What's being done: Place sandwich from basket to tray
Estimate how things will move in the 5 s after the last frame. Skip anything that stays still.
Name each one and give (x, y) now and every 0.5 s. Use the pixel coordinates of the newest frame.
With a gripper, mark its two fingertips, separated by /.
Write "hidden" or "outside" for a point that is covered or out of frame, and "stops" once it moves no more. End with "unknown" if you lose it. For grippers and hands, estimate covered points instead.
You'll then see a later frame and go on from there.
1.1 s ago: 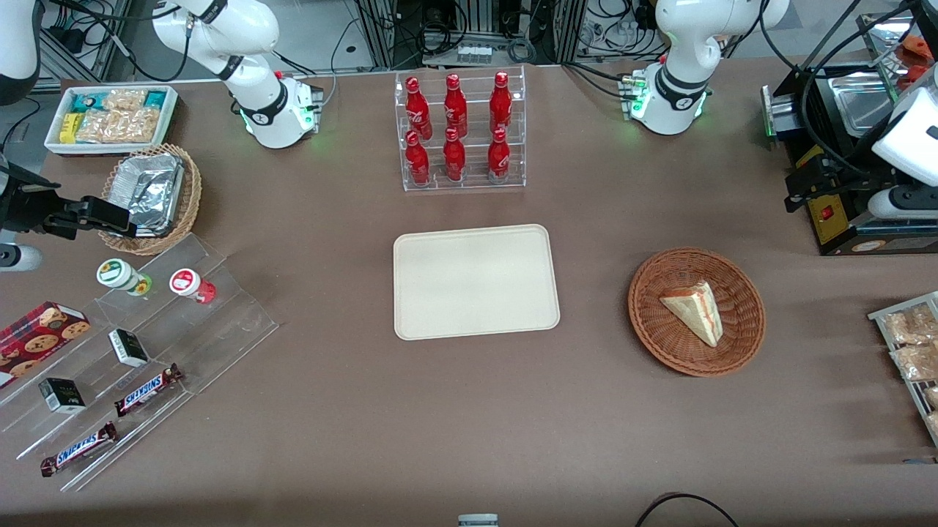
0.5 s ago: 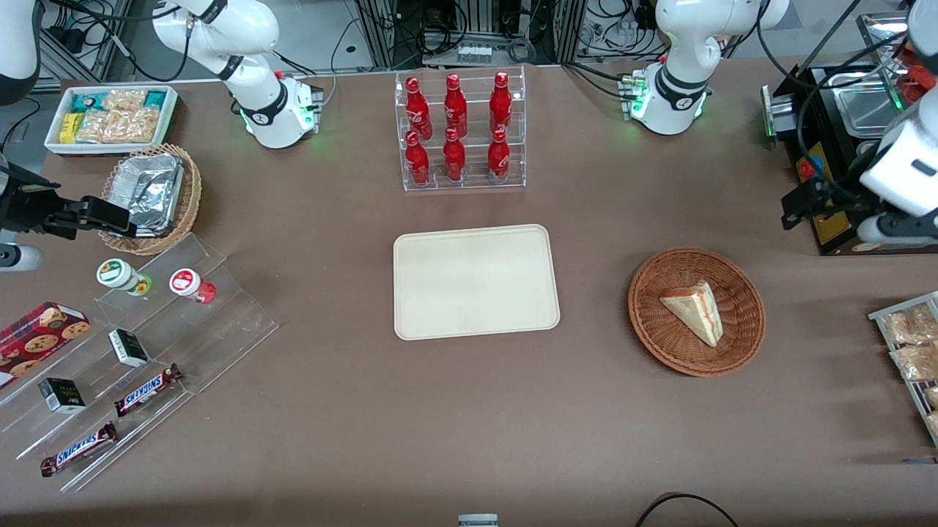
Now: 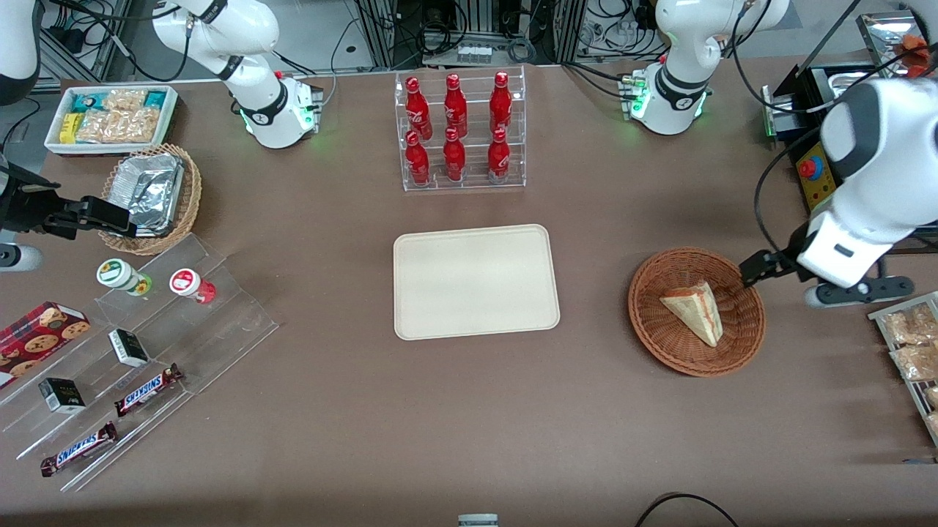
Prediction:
triangular sandwich: (698, 310) (698, 310) (698, 310) (698, 310) (698, 310) (700, 314) (689, 321) (617, 317) (542, 306) (497, 295) (474, 288)
gripper: (747, 283)/(797, 277) (717, 301)/(753, 282) (694, 309)/(726, 288) (687, 310)/(718, 290) (681, 309)/(711, 289) (688, 307)/(701, 299) (694, 304)/(702, 301) (615, 296)/(624, 294) (520, 277)/(529, 276) (483, 267)/(491, 267) (468, 270)/(475, 270)

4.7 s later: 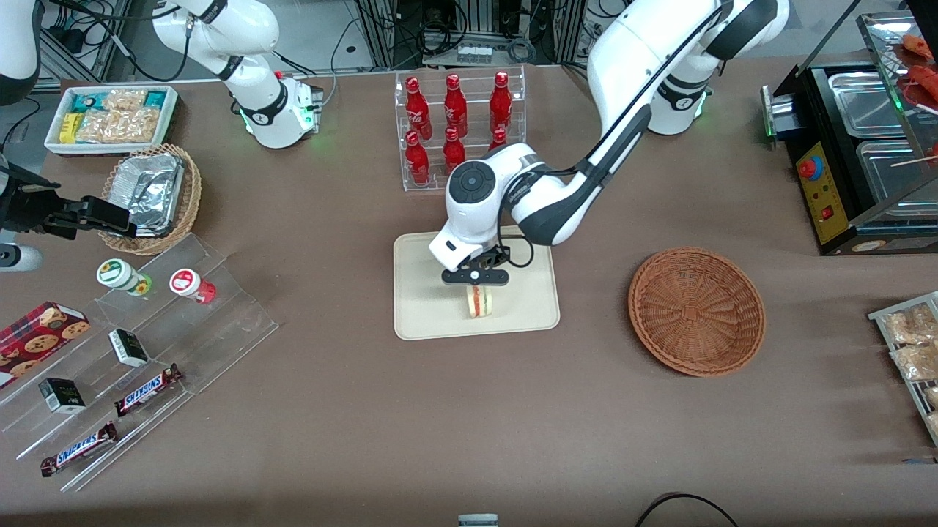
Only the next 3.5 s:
gripper: (474, 269)/(482, 269) (464, 267)/(471, 268) (455, 269)/(482, 269) (462, 268)/(505, 264) (537, 281)/(585, 267) (656, 259)/(709, 251) (736, 234)/(794, 231) (772, 203)/(832, 201)

